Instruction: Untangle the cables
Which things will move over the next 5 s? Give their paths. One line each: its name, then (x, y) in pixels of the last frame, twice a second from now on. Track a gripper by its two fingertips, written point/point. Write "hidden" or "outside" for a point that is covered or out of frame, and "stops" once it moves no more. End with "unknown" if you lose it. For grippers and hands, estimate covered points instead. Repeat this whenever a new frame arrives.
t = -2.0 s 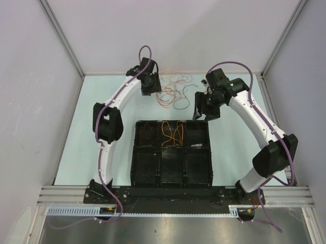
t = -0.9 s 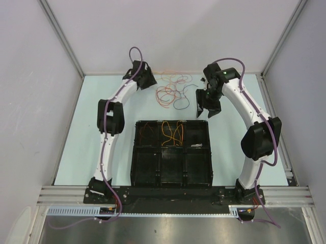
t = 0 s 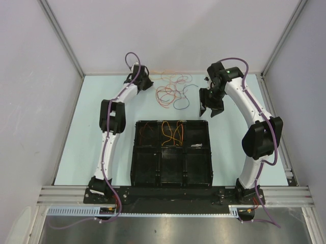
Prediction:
yellow cable: (169, 77) (165, 74) (155, 58) (163, 58) (164, 64) (161, 69) (161, 69) (161, 70) (163, 66) (172, 65) (179, 66)
pink cable: (175, 85) (175, 85) (167, 86) (165, 88) (164, 90) (164, 91) (164, 91) (164, 91) (165, 92) (165, 94) (166, 98)
robot's left gripper: (152, 85)/(152, 85) (151, 65)/(151, 65) (148, 30)/(148, 30) (154, 36)/(154, 36) (158, 51)/(158, 51) (157, 54)/(157, 54) (157, 54)/(157, 54) (157, 55)/(157, 55) (154, 61)/(158, 57) (153, 80)/(159, 74) (160, 105)/(169, 102)
robot's right gripper: (201, 116)/(211, 116) (199, 114)/(209, 115) (192, 102)/(201, 104) (184, 83)/(193, 85) (175, 76)/(181, 78) (159, 82)/(167, 80) (156, 83)/(165, 80) (158, 77)/(158, 77) (160, 65)/(160, 65) (170, 50)/(170, 50) (174, 43)/(174, 43)

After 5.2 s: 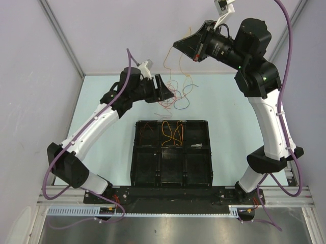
yellow cable: (180, 65) (186, 67) (189, 66) (181, 83) (176, 107) (168, 128) (172, 133) (173, 135) (174, 135) (175, 134) (178, 133)
pink cable: (166, 99) (166, 100) (159, 101) (149, 110) stops
robot's left gripper: (164, 97)/(173, 95) (168, 95)/(168, 95) (152, 83)/(152, 83) (145, 73)/(161, 68) (139, 81)/(154, 75) (139, 89)/(153, 84) (138, 89)/(152, 83) (136, 92)/(150, 87) (136, 92)/(150, 87) (139, 97)/(153, 92) (142, 102)/(155, 98)
robot's right gripper: (175, 43)/(175, 43) (180, 41)/(180, 41) (186, 38)/(186, 38) (180, 57)/(180, 57) (168, 87)/(168, 87) (165, 110)/(165, 110) (169, 123)/(169, 123) (172, 133)/(172, 133) (175, 139)/(175, 139) (171, 129)/(179, 126) (187, 121)/(197, 120)

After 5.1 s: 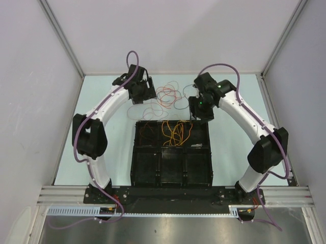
yellow cable: (179, 133) (179, 133) (177, 133) (173, 133) stops
pink cable: (149, 110) (149, 110) (149, 110) (149, 110) (149, 110) (149, 110) (149, 110) (149, 110) (149, 109) (148, 104) (146, 87)
robot's left gripper: (143, 102)/(156, 98) (144, 102)/(157, 97) (143, 104)/(155, 100) (142, 104)/(154, 100) (142, 104)/(155, 100) (143, 108)/(155, 105) (145, 108)/(156, 105) (146, 111)/(156, 108) (151, 109)/(151, 109) (151, 100)/(151, 100) (146, 71)/(146, 71)
robot's right gripper: (191, 123)/(200, 123) (187, 126)/(195, 126) (190, 126)/(190, 126) (175, 123)/(175, 123) (175, 137)/(175, 137) (171, 122)/(178, 121) (177, 116)/(186, 114) (180, 115)/(190, 113) (183, 115)/(192, 113) (183, 114)/(192, 112) (181, 106)/(190, 105)

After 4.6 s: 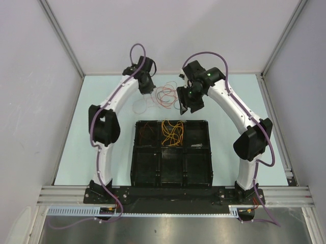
pink cable: (147, 103) (145, 82) (141, 98) (136, 143) (137, 154) (133, 157) (132, 160) (138, 161) (144, 160) (144, 165) (144, 172)
robot's left gripper: (150, 93)/(150, 93) (144, 69)/(144, 69) (120, 86)/(120, 86) (127, 132)/(127, 132) (128, 152)/(128, 152) (119, 139)/(119, 139) (125, 152)/(125, 152) (134, 151)/(134, 151) (142, 149)/(142, 149) (139, 151)/(141, 151) (133, 151)/(145, 146)
robot's right gripper: (182, 113)/(191, 112) (182, 102)/(192, 102) (182, 96)/(191, 97) (180, 100)/(190, 101) (181, 104)/(190, 105) (179, 111)/(189, 112) (174, 116)/(185, 116) stops

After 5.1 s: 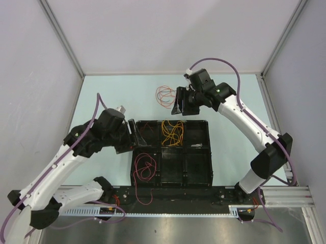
blue cable: (180, 97) (180, 97) (180, 97) (180, 97) (180, 97) (180, 97) (173, 86) (166, 77) (168, 88) (167, 114) (164, 139)
robot's left gripper: (134, 148)/(146, 144) (137, 127)/(148, 123) (148, 110)/(158, 108) (141, 106)/(151, 103) (137, 104)/(148, 102) (136, 104)/(146, 102) (136, 112)/(145, 109) (137, 115)/(146, 112) (138, 114)/(147, 112) (138, 117)/(147, 115) (137, 120)/(146, 118)
robot's right gripper: (173, 113)/(182, 114) (170, 99)/(179, 100) (184, 96)/(191, 98) (179, 95)/(185, 98) (178, 96)/(182, 100) (179, 97)/(179, 97) (176, 76)/(176, 76) (166, 67)/(166, 67) (176, 72)/(176, 72) (174, 103)/(174, 103) (171, 130)/(171, 130)

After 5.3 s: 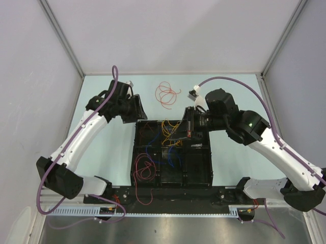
blue cable: (164, 151) (173, 154) (176, 162) (174, 163) (171, 165) (172, 168) stops
robot's left gripper: (137, 120)/(146, 118) (138, 121)/(147, 118) (138, 121)/(147, 118) (139, 118)/(148, 116) (143, 110)/(152, 107) (147, 98)/(157, 94) (152, 93)/(166, 89) (157, 96)/(171, 92) (162, 100)/(174, 97) (167, 99)/(167, 99) (166, 99)/(166, 99)
robot's right gripper: (170, 138)/(170, 138) (178, 143)/(178, 143) (180, 152)/(180, 152) (174, 155)/(174, 155) (173, 159)/(177, 158) (173, 140)/(185, 137) (194, 121)/(209, 121) (196, 121)/(211, 122) (198, 120)/(213, 121) stops

